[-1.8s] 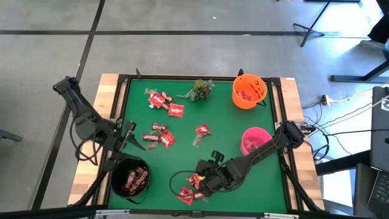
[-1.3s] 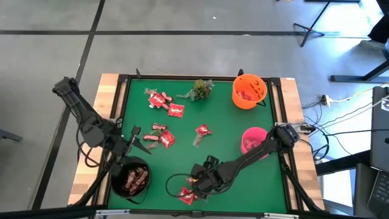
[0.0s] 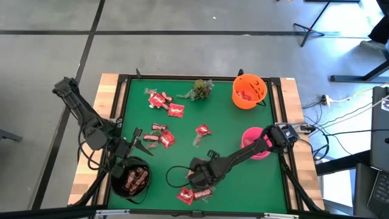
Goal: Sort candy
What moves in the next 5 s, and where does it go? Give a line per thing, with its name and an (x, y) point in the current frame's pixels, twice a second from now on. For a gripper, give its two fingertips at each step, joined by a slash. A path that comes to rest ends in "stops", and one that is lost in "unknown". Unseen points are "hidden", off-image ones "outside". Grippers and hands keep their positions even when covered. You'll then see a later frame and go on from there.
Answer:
red candy packet: hidden (198, 153) (200, 139) (216, 115) hidden hidden hidden hidden (241, 94) stops
red candy packet: (203, 130) (203, 130) (203, 130) (203, 130) (203, 130) (203, 130) (203, 130) (203, 130) (203, 130) (200, 130) (199, 122)
robot's right gripper: (202, 169)/(202, 168) (200, 157)/(200, 157) (192, 152)/(192, 152) (207, 127)/(207, 127) (238, 92)/(238, 92) (238, 88)/(244, 87) (214, 113)/(218, 108) (205, 132)/(211, 124) (201, 134)/(208, 127) (203, 134)/(204, 133) (195, 130)/(195, 129)

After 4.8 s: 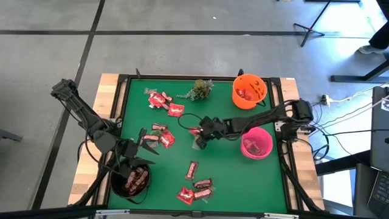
red candy packet: (196, 131) (204, 108) (243, 96) (249, 95) stops
robot's right gripper: (198, 134)/(198, 133) (208, 112)/(208, 111) (252, 98)/(252, 98) (245, 95)/(254, 94) (221, 103)/(223, 97) (198, 132)/(202, 125) (194, 138)/(199, 130) (194, 141)/(199, 134) (200, 140)/(201, 137) (200, 136)/(201, 136) (237, 136)/(237, 136)

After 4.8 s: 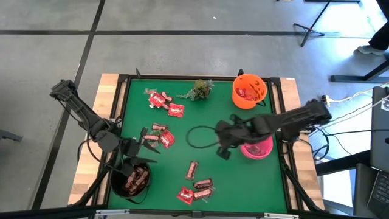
robot's right gripper: (218, 138)/(218, 137) (247, 139)/(247, 139) (253, 144)/(253, 144) (254, 140)/(256, 138) (245, 142)/(251, 139) (219, 140)/(223, 134) (200, 158)/(202, 151) (193, 171)/(194, 163) (200, 186)/(201, 178) (207, 197)/(207, 189) (208, 200)/(208, 192)

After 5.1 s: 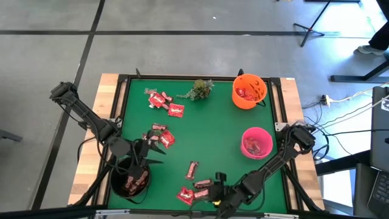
brown candy bar: (203, 184) (203, 184) (203, 184) (202, 176) (202, 171) (202, 170) (202, 168) (201, 168) (198, 164) (189, 161) (187, 163)
brown candy bar: (202, 194) (202, 194) (202, 194) (200, 188) (200, 185) stops
robot's left gripper: (166, 155)/(164, 162) (166, 153)/(164, 161) (166, 154)/(164, 161) (166, 154)/(164, 161) (166, 154)/(164, 161) (166, 154)/(164, 161) (166, 154)/(164, 161) (166, 153)/(164, 161) (165, 154)/(163, 162) (168, 160)/(166, 167) (177, 157)/(175, 167)
robot's right gripper: (208, 201)/(208, 192) (208, 200)/(208, 192) (207, 197)/(207, 189) (205, 188)/(205, 180) (206, 179)/(206, 176) (208, 175)/(208, 175) (208, 173)/(209, 167) (208, 170)/(209, 163) (206, 166)/(206, 165) (198, 163)/(198, 163) (196, 164)/(196, 164)

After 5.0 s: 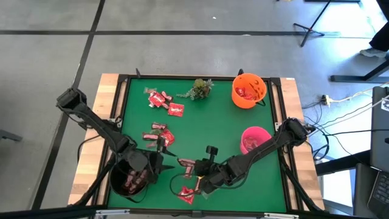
brown candy bar: (187, 163) (180, 163) (175, 163) (169, 162) (148, 167) (134, 175) stops
robot's left gripper: (177, 157)/(175, 167) (178, 159)/(175, 169) (178, 160)/(176, 166) (175, 163)/(174, 166) (147, 167)/(145, 171) (128, 168)/(126, 173) (135, 162)/(132, 171) (140, 159)/(137, 169) (146, 164)/(141, 174) (153, 159)/(148, 169) (153, 159)/(148, 169)
robot's right gripper: (196, 164)/(196, 164) (186, 164)/(186, 164) (183, 164)/(183, 164) (181, 164)/(182, 162) (186, 171)/(188, 161) (188, 171)/(190, 162) (191, 177)/(193, 168) (200, 190)/(201, 181) (191, 195)/(192, 186) (188, 198)/(188, 190) (189, 188)/(190, 180)

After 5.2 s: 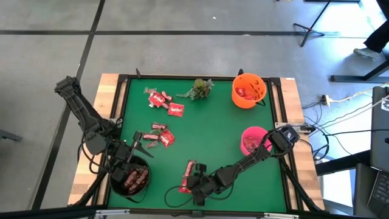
red candy packet: (187, 186) (184, 173) (182, 161) (196, 132) (227, 95) (240, 89) hidden hidden hidden hidden (244, 94)
robot's left gripper: (153, 158)/(149, 168) (154, 157)/(150, 167) (154, 157)/(150, 167) (154, 155)/(151, 165) (156, 151)/(154, 161) (159, 145)/(158, 154) (159, 140)/(160, 149) (164, 143)/(165, 151) (164, 143)/(165, 152) stops
robot's right gripper: (189, 188)/(190, 182) (185, 189)/(185, 187) (186, 167)/(186, 166) (186, 141)/(186, 141) (223, 99)/(223, 99) (247, 81)/(249, 81) (239, 86)/(244, 83) (215, 102)/(216, 96) (195, 137)/(196, 130) (186, 149)/(185, 142) (186, 152)/(186, 145)

